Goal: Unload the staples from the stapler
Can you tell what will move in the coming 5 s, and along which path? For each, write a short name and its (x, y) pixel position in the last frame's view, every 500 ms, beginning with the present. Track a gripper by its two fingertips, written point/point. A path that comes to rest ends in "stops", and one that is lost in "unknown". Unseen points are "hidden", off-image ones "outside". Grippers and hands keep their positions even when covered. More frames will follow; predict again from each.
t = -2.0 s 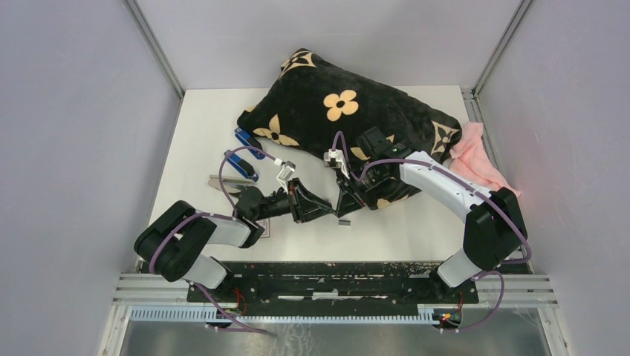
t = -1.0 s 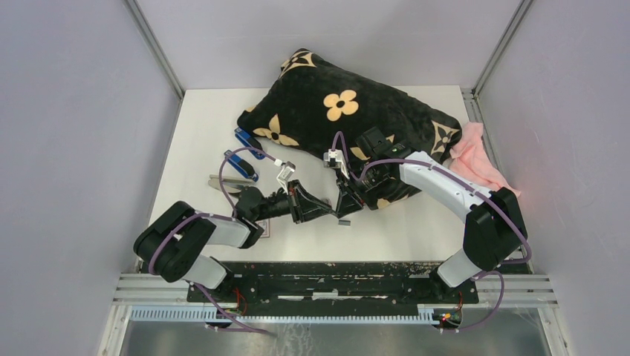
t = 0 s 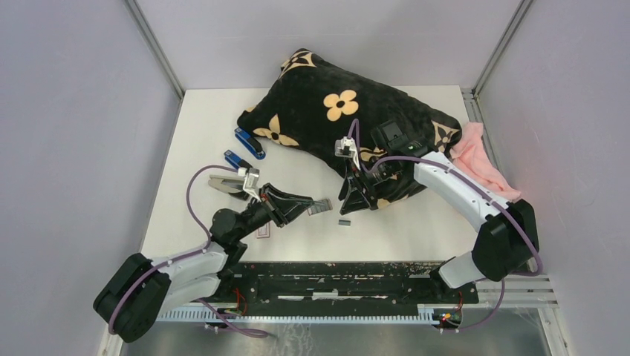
small silver staple strip: (317, 203) (310, 194) (306, 180) (313, 170) (322, 171) (326, 172) (326, 172) (325, 174) (324, 185) (329, 203) (330, 219)
robot's left gripper: (313, 199)/(313, 200) (305, 192)/(306, 193) (298, 176)/(298, 176) (309, 168)/(310, 168) (316, 168)/(316, 169) (321, 169)/(321, 169) (322, 169)/(322, 170) (322, 170)/(322, 171) (301, 175)/(313, 183) (308, 212)/(320, 225) (315, 217)/(324, 230)
robot's right gripper: (340, 212)/(339, 198) (339, 202)/(339, 190) (334, 187)/(336, 180) (330, 176)/(333, 174) (331, 171)/(332, 166) (330, 172)/(330, 166) (330, 171)/(330, 170) (329, 173)/(329, 172) (329, 180)/(329, 178) (333, 198)/(333, 196) (333, 217)/(333, 215)

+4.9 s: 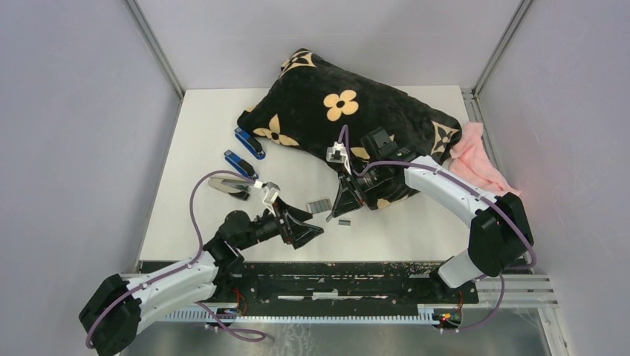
small silver staple strip: (330, 217) (331, 223) (331, 225) (331, 226) (332, 227) (332, 228) (332, 229) (332, 225) (331, 214) (329, 205) (328, 203)
robot's left gripper: (313, 215)/(323, 229) (316, 220)/(323, 232) (317, 220)/(322, 233) (318, 222)/(322, 234) (326, 224)/(328, 231) (332, 229)/(333, 233) (333, 231)/(334, 232) (333, 230)/(334, 231) (332, 217)/(332, 218) (332, 207)/(332, 208) (331, 204)/(331, 205)
robot's right gripper: (333, 213)/(332, 212) (333, 219)/(333, 217) (334, 221)/(333, 219) (333, 222)/(333, 221) (332, 225)/(332, 223) (332, 225)/(332, 223) (332, 225)/(332, 223) (330, 225)/(329, 216) (331, 197)/(331, 190) (325, 196)/(325, 192) (325, 199)/(325, 197)

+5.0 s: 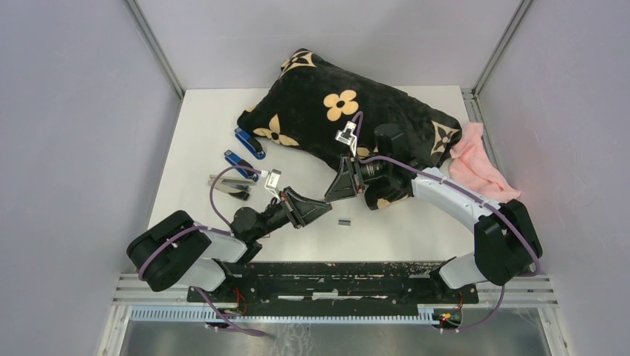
small silver staple strip: (328, 203) (328, 203) (328, 203) (328, 203) (328, 203) (329, 204) (328, 215) (327, 224) (320, 217) (313, 208) (315, 205)
robot's left gripper: (331, 204)/(331, 205) (331, 204)/(331, 205) (331, 205)/(331, 205) (331, 205)/(332, 206) (331, 205)/(332, 206) (319, 205)/(320, 213) (291, 206)/(302, 210) (278, 194)/(294, 196) (259, 183)/(278, 187) (252, 181)/(272, 183) (251, 180)/(270, 183)
robot's right gripper: (325, 199)/(325, 197) (327, 199)/(327, 197) (327, 198)/(327, 196) (327, 197)/(327, 195) (328, 196)/(328, 196) (329, 198)/(329, 197) (326, 203)/(327, 202) (324, 219)/(325, 217) (317, 214)/(318, 213) (313, 205)/(315, 204) (316, 201)/(318, 200)

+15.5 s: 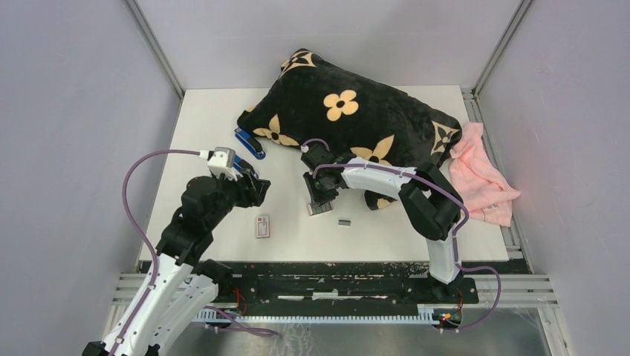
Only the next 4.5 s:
robot's left gripper: (251, 179)/(269, 181) (251, 179)/(269, 181) (251, 178)/(269, 181) (251, 178)/(269, 180) (251, 178)/(269, 180) (251, 178)/(269, 180) (250, 178)/(269, 180) (250, 178)/(269, 180) (258, 180)/(275, 182) (276, 206)/(285, 204)

